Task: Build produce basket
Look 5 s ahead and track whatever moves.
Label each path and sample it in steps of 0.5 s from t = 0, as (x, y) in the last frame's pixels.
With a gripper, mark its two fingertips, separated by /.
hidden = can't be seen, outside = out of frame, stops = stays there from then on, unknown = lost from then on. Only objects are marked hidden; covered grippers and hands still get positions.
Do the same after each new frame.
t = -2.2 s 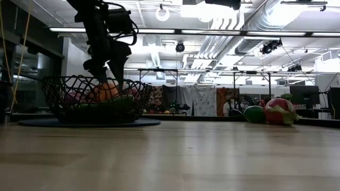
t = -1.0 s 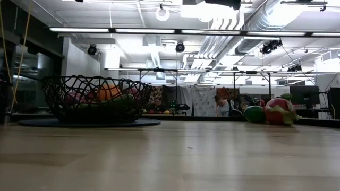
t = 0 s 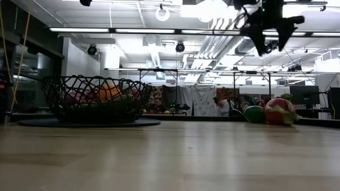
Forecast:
red dragon fruit: (280, 111) (280, 111) (282, 112) (285, 112) (269, 91) (238, 44) (220, 14) (188, 24) (145, 44) (127, 63) (126, 67)
robot's right gripper: (261, 55)/(279, 51) (273, 87)/(295, 83) (271, 103)/(294, 102) (275, 111)/(299, 110) (277, 96)/(288, 98) (233, 13)/(235, 22) (232, 2)/(233, 12) (195, 16)/(197, 26) (147, 34)/(152, 41) (129, 54)/(135, 61) (130, 58)/(141, 71)

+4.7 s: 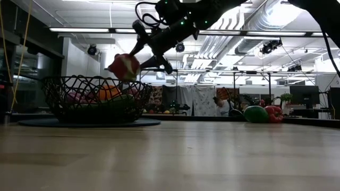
red dragon fruit: (125, 68) (127, 66) (128, 64) (128, 64) (131, 70) (132, 77) (133, 84) stops
orange: (108, 93) (108, 93) (108, 93) (108, 93) (107, 94) (102, 95) (99, 95) stops
robot's right gripper: (129, 57)/(136, 67) (132, 58)/(143, 71) (132, 53)/(143, 67) (131, 51)/(142, 64) (133, 54)/(145, 67) (130, 51)/(144, 67) (135, 37)/(147, 56) (177, 24)/(186, 39) outside/(201, 8) outside/(204, 8) outside/(204, 8)

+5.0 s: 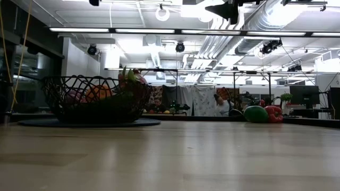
robot's right gripper: outside/(204, 8) outside/(204, 8) outside/(204, 9) outside/(205, 15) outside/(205, 18) outside/(205, 18) outside/(206, 21) outside/(206, 21) outside/(204, 11) stops

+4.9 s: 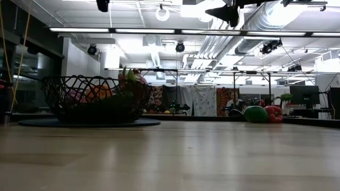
pinkish red apple: hidden hidden (129, 0) (118, 14) (98, 63) (100, 71) (101, 79) (103, 85) (105, 89) stops
robot's left gripper: outside outside outside (120, 11)/outside (97, 59)/(110, 53) (101, 78)/(114, 75) (101, 76)/(114, 74) (100, 77)/(116, 74) (115, 52)/(131, 43) (122, 3)/outside outside

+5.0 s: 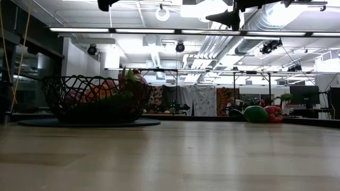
robot's left gripper: outside outside outside outside outside outside outside outside outside outside (101, 13)/(101, 1)
robot's right gripper: outside/(205, 17) outside/(204, 7) outside/(203, 5) (207, 1)/(206, 18) (207, 3)/(207, 20) (208, 4)/(207, 21) (208, 5)/(207, 22) stops

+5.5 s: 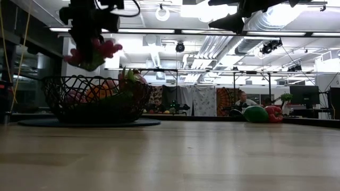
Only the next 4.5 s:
bunch of red grapes: (92, 54) (92, 79) (91, 91) stops
robot's left gripper: (93, 57)/(89, 52) (95, 67)/(88, 63) (95, 62)/(87, 57) outside outside stops
robot's right gripper: (208, 5)/(209, 25) (208, 5)/(209, 26) (208, 5)/(209, 26) (208, 5)/(208, 25) (208, 5)/(208, 25) (208, 4)/(209, 25) (207, 6)/(209, 26) (207, 6)/(209, 27) outside/(215, 14) (243, 71)/(260, 70)

